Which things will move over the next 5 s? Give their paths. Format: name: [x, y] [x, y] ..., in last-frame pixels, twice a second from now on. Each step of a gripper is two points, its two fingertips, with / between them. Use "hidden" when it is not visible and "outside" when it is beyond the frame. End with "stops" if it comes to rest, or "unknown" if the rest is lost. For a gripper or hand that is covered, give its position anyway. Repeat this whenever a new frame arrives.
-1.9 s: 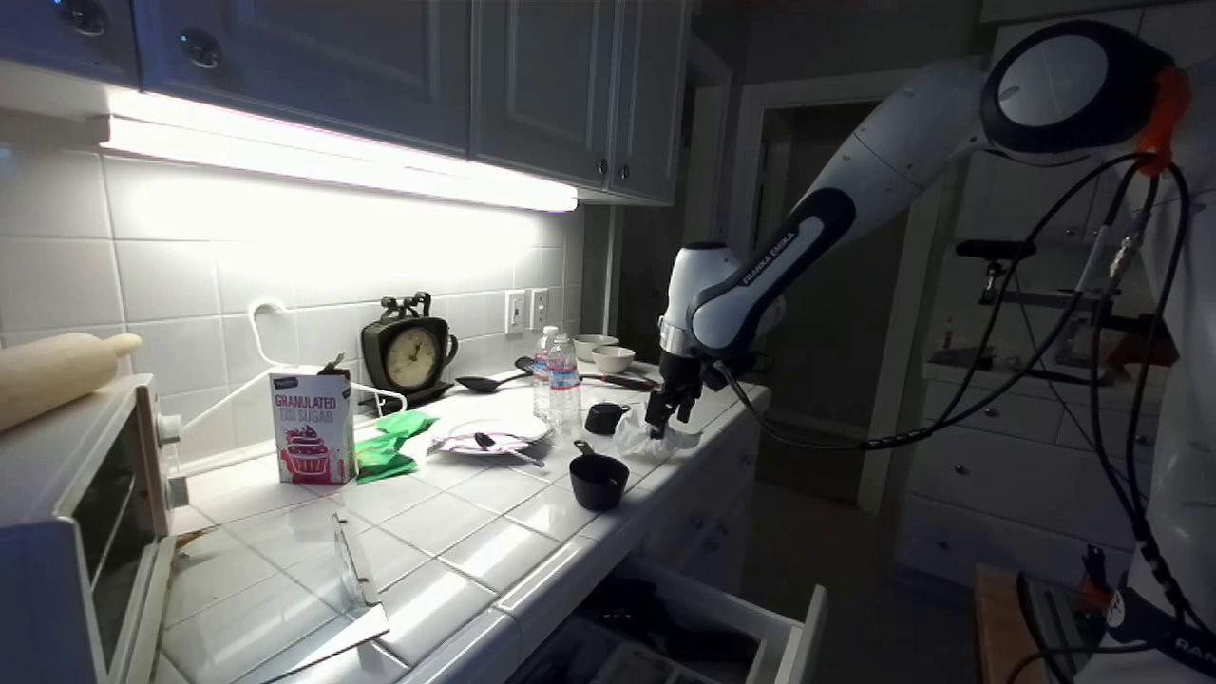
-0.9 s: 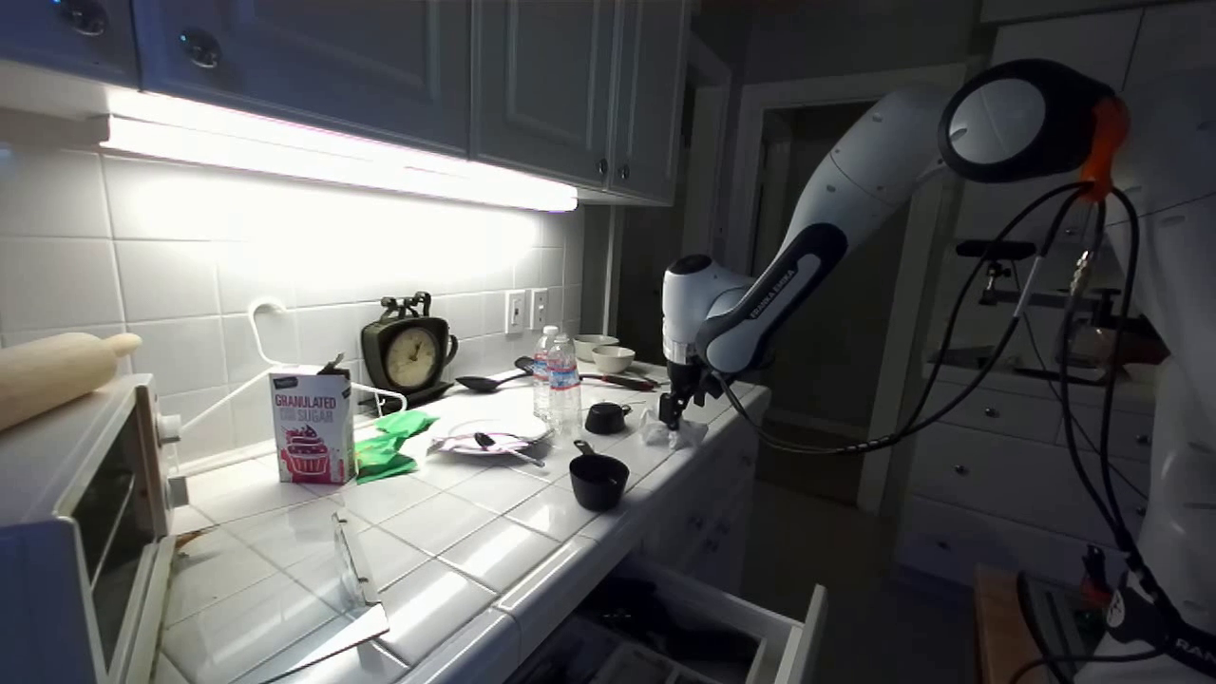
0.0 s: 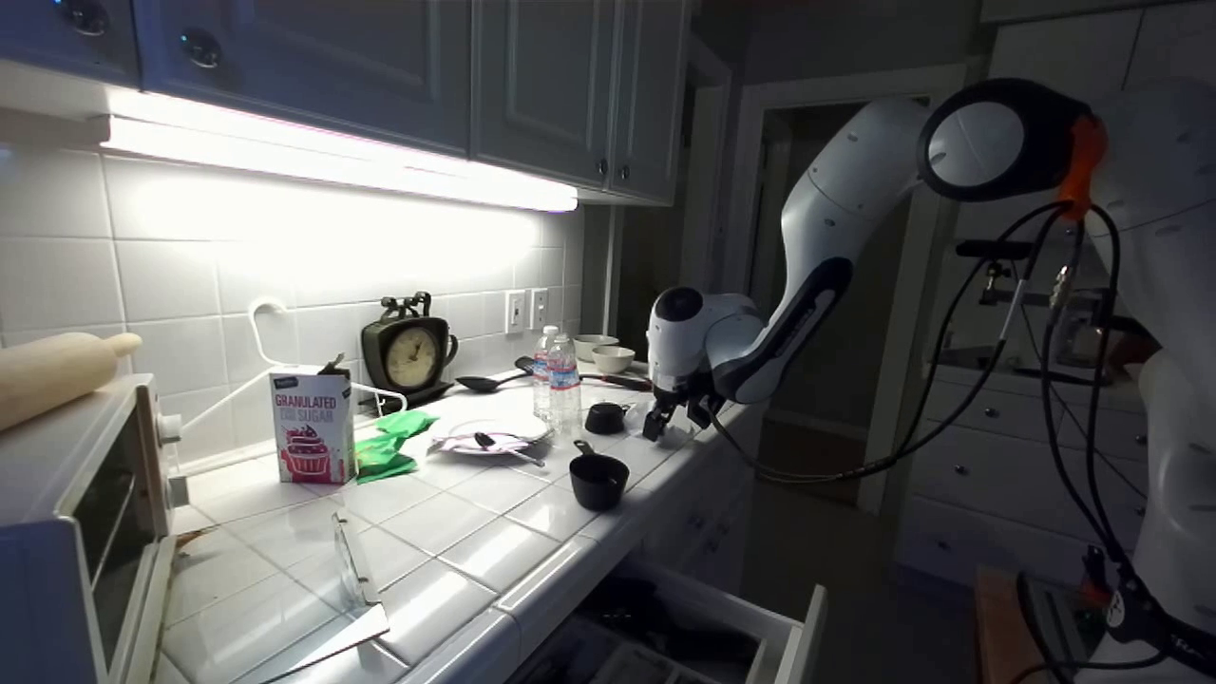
crumpled white tissue: [659, 422] [655, 429] [650, 436] [634, 437] [629, 416] [640, 409] [646, 401] [648, 399] [647, 402] [646, 405] [659, 412]
gripper: [679, 404]/[657, 435] [673, 428]/[647, 454] [666, 436]/[633, 452] [651, 434]/[615, 438] [645, 427]/[613, 420] [660, 419]/[640, 416] [664, 400]/[648, 411] [659, 399]/[651, 407] [658, 401]/[653, 406] [667, 399]/[651, 413] [684, 402]/[663, 417]

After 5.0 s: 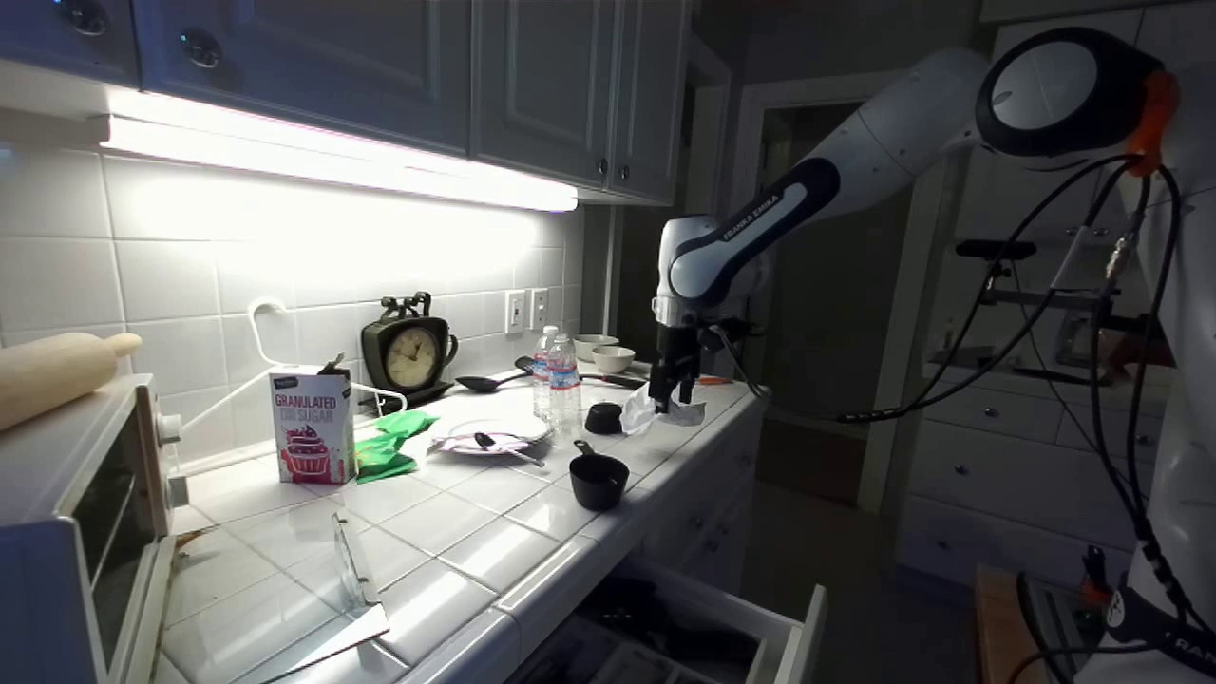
crumpled white tissue: [659, 412] [687, 427] [705, 445] [705, 442] [691, 440] [661, 439] [636, 436] [620, 430] [611, 422] [604, 416] [596, 409]
gripper: [684, 402]/[663, 417] [714, 415]/[691, 431] [730, 429]/[708, 449] [724, 434]/[699, 456] [716, 429]/[686, 450] [693, 430]/[659, 446] [661, 429]/[626, 440] [636, 422]/[603, 430] [627, 411]/[596, 418] [627, 405]/[604, 417] [617, 403]/[596, 414]

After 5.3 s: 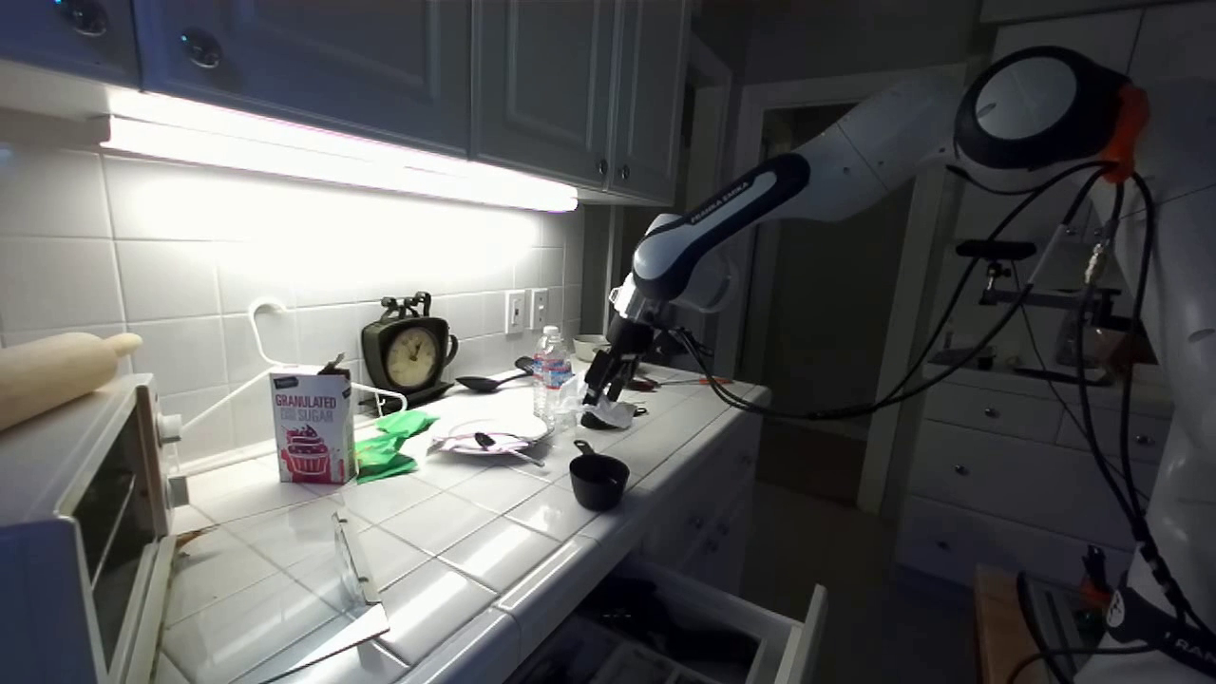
crumpled white tissue: [591, 405] [586, 424] [579, 443] [574, 446] [573, 436] [593, 435] [615, 445] [619, 452] [618, 459] stops
gripper: [611, 402]/[589, 408] [605, 421]/[583, 430] [605, 440]/[583, 452] [603, 442]/[581, 453] [595, 433]/[573, 444] [611, 427]/[591, 437] [641, 444]/[626, 459] [640, 450]/[624, 465] [641, 459]/[620, 475] [633, 465]/[608, 481] [618, 458]/[591, 473]

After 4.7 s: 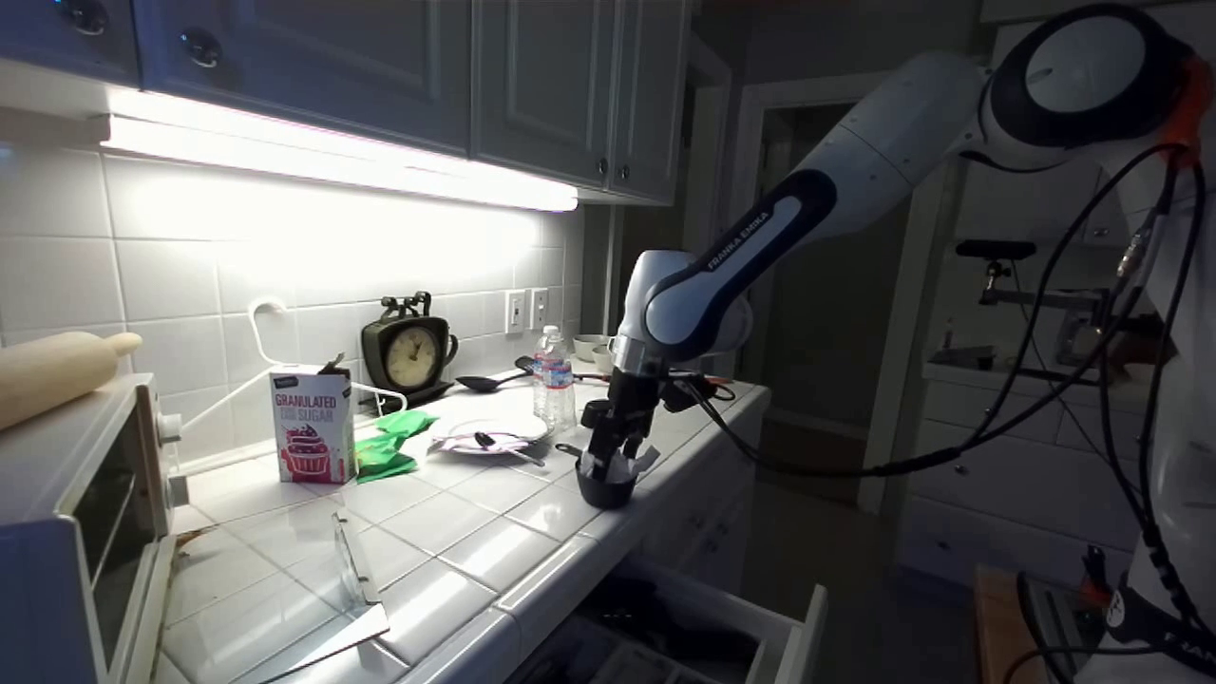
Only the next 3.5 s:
gripper: [627, 463]/[600, 479] [613, 454]/[584, 468] [605, 447]/[574, 459] [599, 445]/[566, 451] [603, 442]/[570, 447] [605, 415]/[573, 412] [637, 376]/[610, 380] [648, 362]/[625, 370]

